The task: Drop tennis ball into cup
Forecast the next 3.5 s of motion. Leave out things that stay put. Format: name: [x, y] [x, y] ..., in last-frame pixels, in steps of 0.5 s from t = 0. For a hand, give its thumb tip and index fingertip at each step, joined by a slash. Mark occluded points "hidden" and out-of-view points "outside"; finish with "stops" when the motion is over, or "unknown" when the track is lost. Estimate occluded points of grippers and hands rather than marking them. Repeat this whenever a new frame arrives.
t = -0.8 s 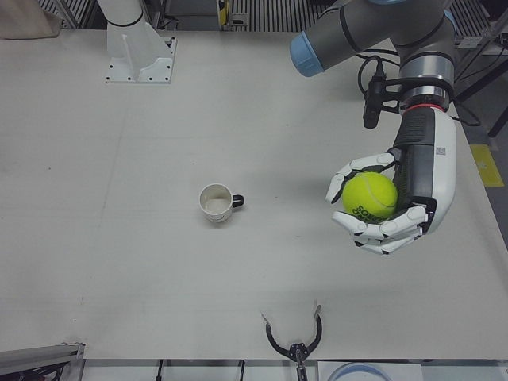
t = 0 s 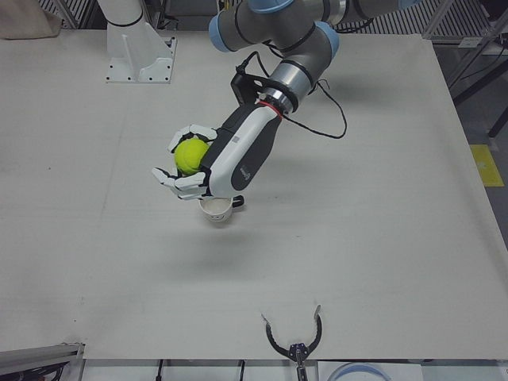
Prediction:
yellow tennis ball: [192, 156] [185, 158] [183, 163] [192, 173] [198, 180] [205, 189] [212, 198] [217, 204]
five-fingered robot hand: [170, 150]/[153, 171] [166, 152]/[149, 177] [166, 156]/[150, 185] [173, 165]/[161, 192] [174, 158]/[173, 227] [173, 157]/[177, 236] stops

